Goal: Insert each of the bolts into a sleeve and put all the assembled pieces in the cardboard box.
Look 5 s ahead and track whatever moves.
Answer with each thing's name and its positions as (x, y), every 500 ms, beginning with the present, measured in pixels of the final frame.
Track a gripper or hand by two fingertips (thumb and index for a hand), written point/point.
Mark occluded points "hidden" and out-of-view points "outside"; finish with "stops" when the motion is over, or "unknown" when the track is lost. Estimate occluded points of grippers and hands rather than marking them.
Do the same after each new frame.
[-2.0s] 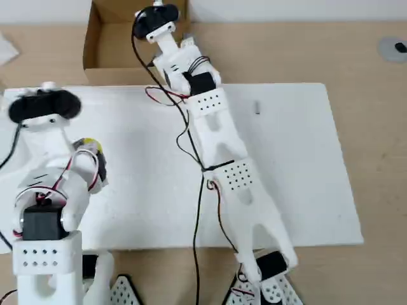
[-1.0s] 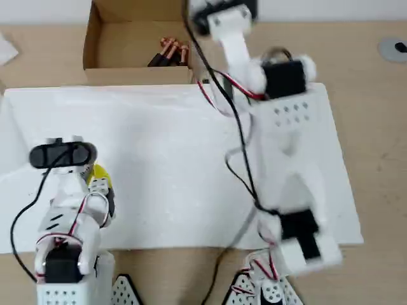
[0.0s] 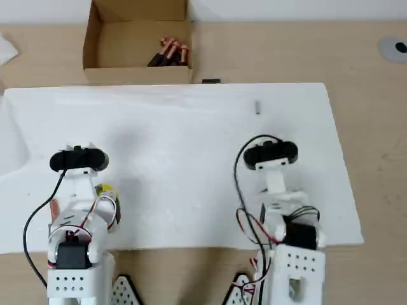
black sleeve: (211, 82) (211, 82) (211, 82) (211, 82) (211, 82) (214, 87) (227, 112) (240, 136) (243, 142) stops
human hand: outside outside outside outside outside (232, 106)/(227, 81) (238, 125)/(233, 105) (245, 143)/(239, 130) outside outside outside

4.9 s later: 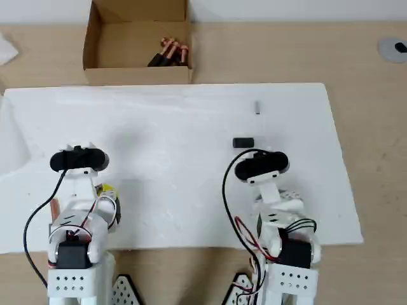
left gripper: (97, 186)/(104, 185) (97, 186)/(104, 185) (97, 186)/(104, 185) (97, 186)/(104, 185) (97, 186)/(104, 185) (85, 180)/(94, 179) (58, 197)/(69, 194) (44, 217)/(58, 212) (46, 230)/(61, 223) (50, 233)/(64, 226) (56, 233)/(67, 229)
right gripper: (270, 193)/(279, 191) (270, 193)/(279, 191) (270, 193)/(279, 191) (268, 195)/(277, 192) (272, 189)/(281, 186) (289, 143)/(299, 138) (295, 128)/(305, 123) (294, 130)/(304, 125) stops

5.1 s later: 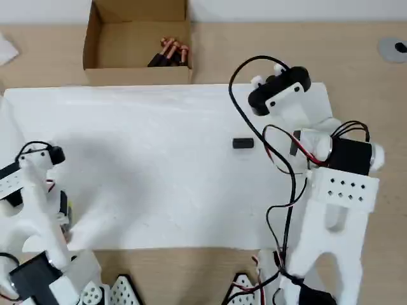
copper-colored bolt: (60, 220) (62, 203) (83, 144) (101, 143) (104, 145) (105, 145) (105, 147) (104, 150) (104, 154) (103, 157) (103, 159)
left gripper: (58, 233)/(67, 229) (60, 213)/(70, 212) (70, 149)/(76, 155) (86, 145)/(94, 154) (88, 146)/(98, 159) (90, 145)/(92, 158) (91, 147)/(88, 159) (90, 150)/(87, 161) (89, 153)/(85, 164) (91, 154)/(85, 163) (93, 154)/(86, 160)
right gripper: (293, 132)/(303, 127) (293, 132)/(303, 127) (292, 133)/(302, 128) (291, 135)/(301, 130) (289, 138)/(299, 133) stops

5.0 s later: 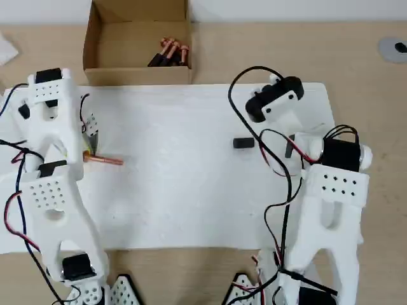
copper-colored bolt: (103, 159) (102, 150) (112, 157) (114, 166) (107, 169) (103, 172) (104, 171) (98, 160) (93, 164) (89, 168) (88, 170)
left gripper: (93, 154)/(86, 160) (93, 139)/(84, 145) (106, 143)/(90, 152) (111, 154)/(93, 163) (104, 161)/(92, 167) (102, 165)/(94, 169) (105, 160)/(100, 163) (91, 145)/(101, 144) (87, 158)/(98, 155) (84, 167)/(95, 164) (83, 168)/(94, 164)
right gripper: (287, 139)/(297, 134) (285, 141)/(296, 136) (285, 142)/(295, 137) (285, 142)/(295, 137) (285, 142)/(295, 137) (284, 143)/(294, 137) (281, 145)/(290, 138) (267, 145)/(274, 133) (253, 151)/(259, 135) (242, 155)/(246, 136) (240, 151)/(245, 133)

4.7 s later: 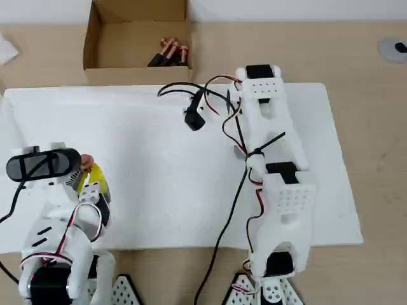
copper-colored bolt: (88, 170) (88, 170) (89, 171) (90, 172) (90, 172) (90, 172) (89, 173) (88, 173) hidden (79, 152) (109, 136)
left gripper: (83, 168)/(94, 164) (83, 168)/(95, 164) (84, 169)/(95, 166) (85, 170)/(96, 167) (85, 170)/(96, 167) (85, 170)/(96, 167) (84, 170)/(96, 167) (84, 170)/(95, 167) (76, 158)/(87, 155) (72, 147)/(83, 143) (97, 130)/(111, 125)
right gripper: (240, 156)/(245, 136) (240, 147)/(245, 131) (239, 142)/(244, 128) (239, 143)/(243, 129) (241, 147)/(245, 134) (241, 147)/(245, 135) (246, 143)/(249, 132) (249, 133)/(253, 123) (260, 88)/(270, 81) (268, 117)/(284, 111) (228, 136)/(243, 129)

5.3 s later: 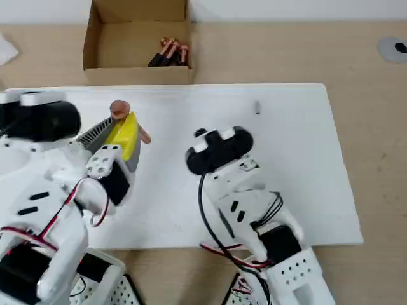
black sleeve: (203, 138) (173, 145) (171, 146) (171, 147) (172, 152) stops
copper-colored bolt: (132, 123) (141, 125) (146, 121) (156, 115) (159, 117) (165, 132) (163, 136) (156, 132) (154, 128) (158, 127) (159, 126)
left gripper: (116, 118)/(132, 113) (125, 119)/(141, 115) (131, 114)/(147, 111) (142, 110)/(157, 106) (145, 110)/(161, 108) (152, 123)/(168, 123) (149, 128)/(164, 128) (142, 123)/(158, 122) (141, 119)/(156, 118) (144, 118)/(160, 117) (146, 118)/(162, 116)
right gripper: (198, 142)/(210, 136) (167, 148)/(181, 140) (164, 149)/(179, 141) (164, 150)/(179, 142) (165, 155)/(180, 147) stops

